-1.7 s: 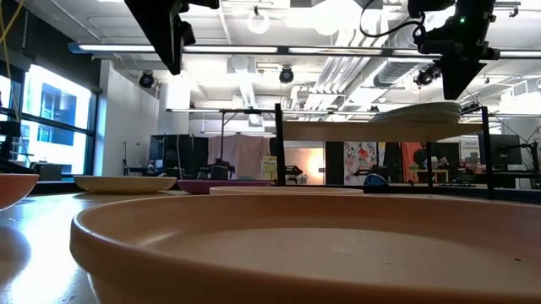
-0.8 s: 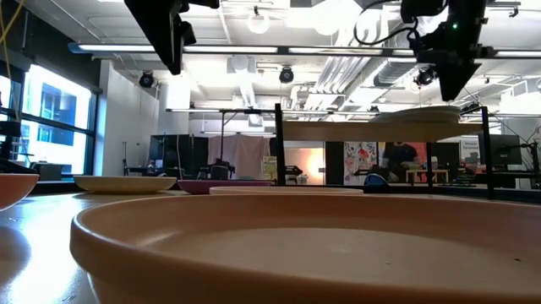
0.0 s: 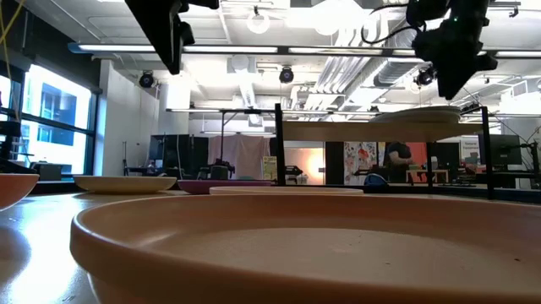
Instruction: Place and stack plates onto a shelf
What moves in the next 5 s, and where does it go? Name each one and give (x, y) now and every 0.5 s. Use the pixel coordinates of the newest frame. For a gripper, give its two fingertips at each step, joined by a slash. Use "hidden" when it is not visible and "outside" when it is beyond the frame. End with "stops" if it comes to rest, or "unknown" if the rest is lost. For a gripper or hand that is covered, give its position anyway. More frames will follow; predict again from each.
light peach plate: (287, 196) (287, 196) (287, 196) (287, 196) (287, 196) (287, 196) (287, 196) (289, 196) (289, 194) (306, 175) (319, 126)
robot's left gripper: (175, 73)/(168, 64) (159, 65)/(150, 54) (125, 68)/(111, 60) (100, 56)/(81, 48) (76, 65)/(59, 57) (53, 101)/(38, 96) (52, 109)/(38, 105) (58, 108)/(45, 104) stops
robot's right gripper: (443, 97)/(447, 99) (438, 75)/(443, 80) (442, 45)/(446, 53) (432, 50)/(440, 58) (376, 105)/(386, 111) (354, 156)/(364, 159) (353, 186)/(364, 188) (354, 203)/(364, 204) (360, 204)/(361, 204) (361, 160)/(361, 160) (357, 98)/(357, 98)

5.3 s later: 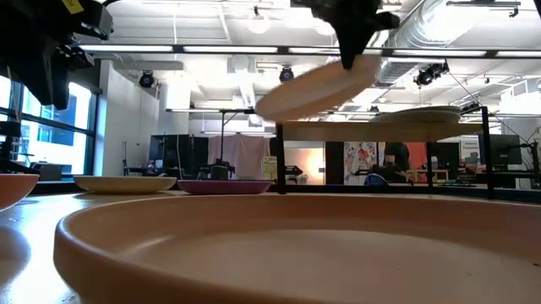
light peach plate: (320, 88) (361, 60) (378, 75) (395, 90) (413, 105) (413, 105) (415, 108) (414, 108) (411, 108) stops
robot's left gripper: (63, 108)/(50, 105) (99, 106)/(95, 105) (129, 105)/(131, 105) (133, 107)/(137, 106) stops
robot's right gripper: (350, 69)/(350, 69) (393, 48)/(393, 48) (436, 69)/(436, 69) (452, 90)/(452, 90) (453, 100)/(453, 100) (453, 100)/(453, 100) (448, 98)/(456, 100) (452, 101)/(461, 103) (445, 104)/(453, 106) (443, 102)/(451, 104) (439, 98)/(447, 100)

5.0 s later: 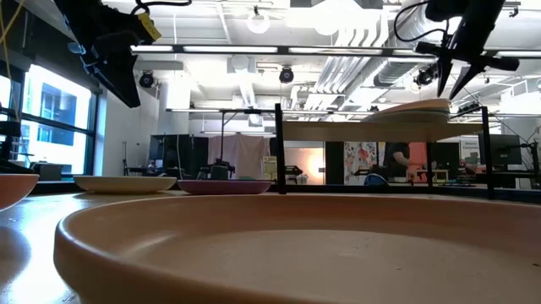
robot's left gripper: (135, 106)/(138, 106) (134, 106)/(138, 106) (133, 115)/(138, 115) (125, 146)/(130, 146) (131, 169)/(137, 171) (129, 177)/(135, 180) (157, 138)/(163, 135) (164, 127)/(169, 119) (199, 92)/(207, 75) (222, 100)/(232, 75) (215, 150)/(228, 123)
robot's right gripper: (439, 98)/(447, 100) (441, 105)/(450, 106) (410, 80)/(417, 85) (397, 65)/(403, 71) (391, 59)/(396, 66) (391, 61)/(396, 68) (391, 61)/(396, 67) (391, 41)/(397, 49) (390, 41)/(397, 50) (381, 45)/(387, 54) (381, 46)/(387, 55)

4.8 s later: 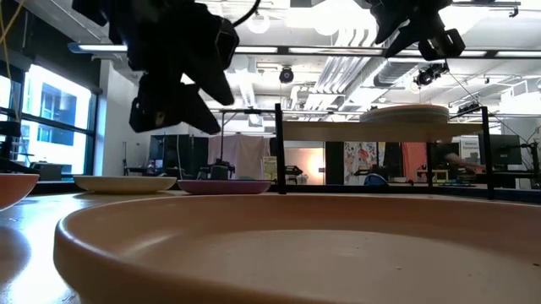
terracotta orange plate: (321, 263) (321, 263) (321, 263) (313, 263) (303, 261) (292, 260) (274, 200) (256, 135) (262, 120) (285, 107) (297, 92)
robot's left gripper: (218, 129)/(229, 104) (202, 163)/(214, 136) (188, 184)/(199, 159) (197, 201)/(210, 174) (198, 229)/(212, 214) (203, 225)/(203, 225) (219, 187)/(219, 187) (214, 156)/(214, 156) (224, 150)/(224, 150) (235, 146)/(235, 146) (247, 138)/(247, 138)
robot's right gripper: (380, 45)/(387, 55) (381, 46)/(388, 56) (380, 48)/(387, 57) (380, 48)/(387, 57) (383, 46)/(389, 55) (385, 44)/(391, 54) (393, 34)/(400, 44) (391, 50)/(400, 63) (360, 94)/(371, 106) (360, 109)/(371, 120) (366, 116)/(368, 118)

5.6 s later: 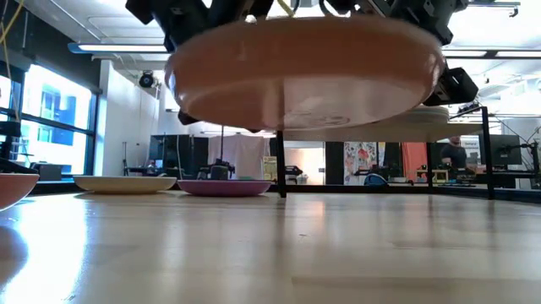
terracotta orange plate: (305, 74) (328, 76) (371, 81) (390, 93) (399, 78) (408, 63) (415, 54) (413, 65) (411, 77) (409, 89) (406, 101)
robot's left gripper: (260, 128)/(264, 123) (261, 123)/(267, 111) (272, 104)/(277, 92) (278, 90)/(283, 79) (277, 105)/(281, 97) (269, 116)/(274, 110) (265, 115)/(268, 110) (256, 85)/(258, 80) (243, 81)/(244, 78) (238, 86)/(240, 83) (238, 87)/(239, 84)
robot's right gripper: (367, 117)/(367, 117) (378, 117)/(378, 117) (415, 104)/(415, 104) (427, 96)/(427, 96) (427, 62)/(427, 62) (446, 54)/(446, 54) (457, 56)/(457, 56) (455, 67)/(455, 67) (457, 76)/(457, 76) (447, 89)/(447, 89) (447, 97)/(447, 97)

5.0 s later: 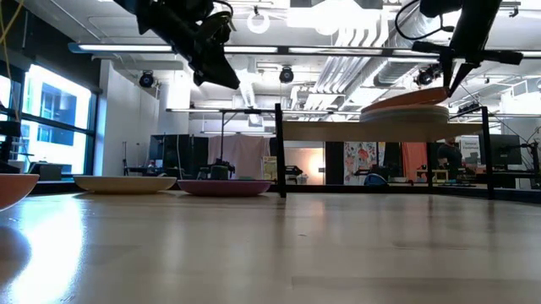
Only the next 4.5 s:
terracotta orange plate: (406, 101) (400, 105) (399, 106) (400, 110) (400, 110) (400, 110) (400, 110) (406, 111) stops
robot's left gripper: (238, 87)/(239, 84) (238, 87)/(239, 84) (237, 87)/(239, 84) (234, 91)/(235, 87) (228, 96)/(229, 93) (224, 99)/(225, 96) (222, 100)/(224, 97) (221, 101)/(222, 99) (214, 110)/(215, 108) (204, 140)/(204, 138)
robot's right gripper: (447, 97)/(447, 97) (440, 102)/(440, 102) (440, 106)/(443, 107) (432, 103)/(442, 105) (399, 82)/(408, 87) (351, 96)/(359, 101) (355, 104)/(363, 109) (366, 110)/(375, 114) (336, 86)/(344, 93) (328, 71)/(334, 80)

